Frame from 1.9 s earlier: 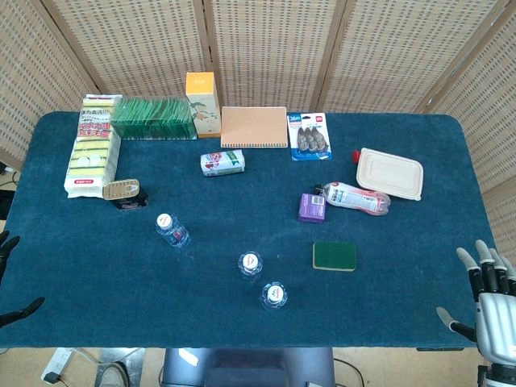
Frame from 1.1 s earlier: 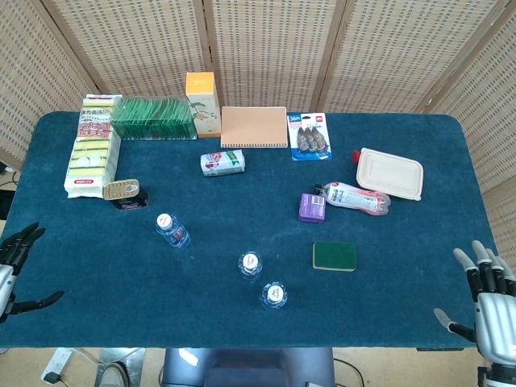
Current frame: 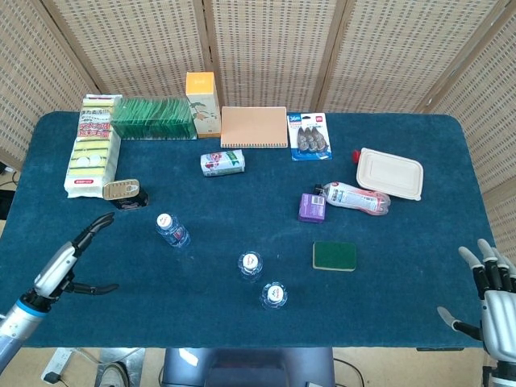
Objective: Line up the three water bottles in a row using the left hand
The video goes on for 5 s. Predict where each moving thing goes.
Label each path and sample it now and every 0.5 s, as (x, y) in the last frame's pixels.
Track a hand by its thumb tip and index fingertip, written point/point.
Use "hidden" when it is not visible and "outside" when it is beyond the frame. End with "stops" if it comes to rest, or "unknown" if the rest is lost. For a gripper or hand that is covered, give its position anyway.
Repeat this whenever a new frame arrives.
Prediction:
clear water bottle with white cap: (251, 265) (251, 265) (251, 265) (251, 265) (251, 265) (254, 260) (269, 246) (285, 243) (293, 246) (290, 246) (288, 245)
left hand: (119, 285)/(114, 218) (178, 308)/(190, 238) (219, 295)/(230, 229) (240, 296)/(254, 234) (253, 284)/(268, 235) (259, 272)/(270, 253) (274, 258)/(285, 239) (290, 256)/(302, 238) (298, 258)/(311, 230) (294, 260)/(306, 219) (265, 269)/(277, 220)

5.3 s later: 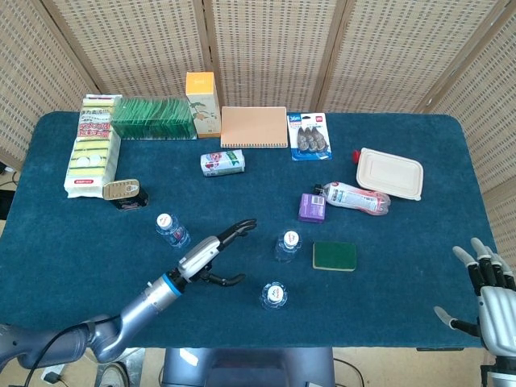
clear water bottle with white cap: (274, 296) (274, 296) (274, 296) (274, 296) (274, 297) (271, 294) (232, 269) (233, 253) (245, 243) (246, 245) (246, 247)
left hand: (244, 276)/(256, 224) (220, 323)/(240, 261) (238, 329)/(258, 268) (256, 329)/(277, 271) (273, 315)/(291, 272) (272, 307)/(288, 281) (234, 281)/(247, 259) (237, 264)/(247, 240) (248, 253)/(257, 226) (251, 257)/(259, 218) (250, 263)/(254, 213)

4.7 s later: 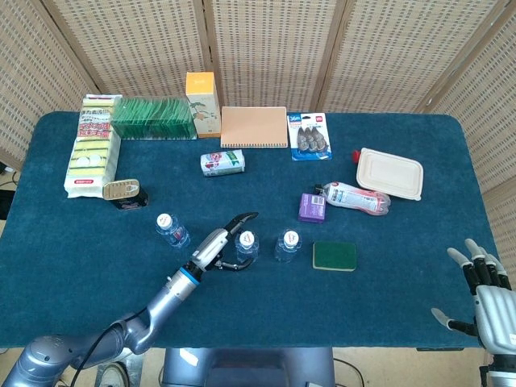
clear water bottle with white cap: (173, 231) (173, 231) (173, 231) (173, 231) (173, 231) (174, 230) (183, 237) (200, 244) (212, 248) (214, 249) (202, 249)
left hand: (252, 260)/(258, 214) (249, 264)/(251, 212) (223, 262)/(222, 207) (175, 242)/(167, 195) (177, 241)/(166, 199) (182, 237)/(181, 207) (194, 242)/(200, 225) (212, 250)/(218, 238) (223, 254)/(229, 241) (224, 256)/(232, 233) (212, 257)/(216, 226)

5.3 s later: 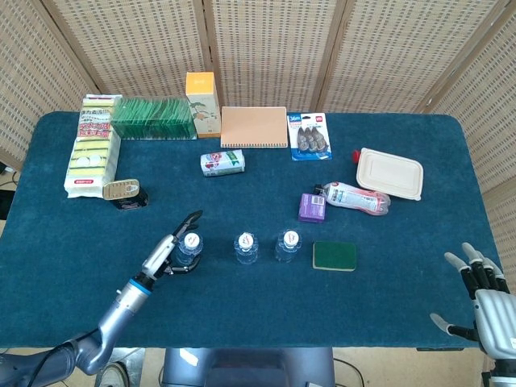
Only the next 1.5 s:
clear water bottle with white cap: (189, 248) (202, 244) stops
left hand: (199, 257)/(198, 225) (212, 253)/(212, 223) (218, 263)/(213, 221) (194, 263)/(188, 214)

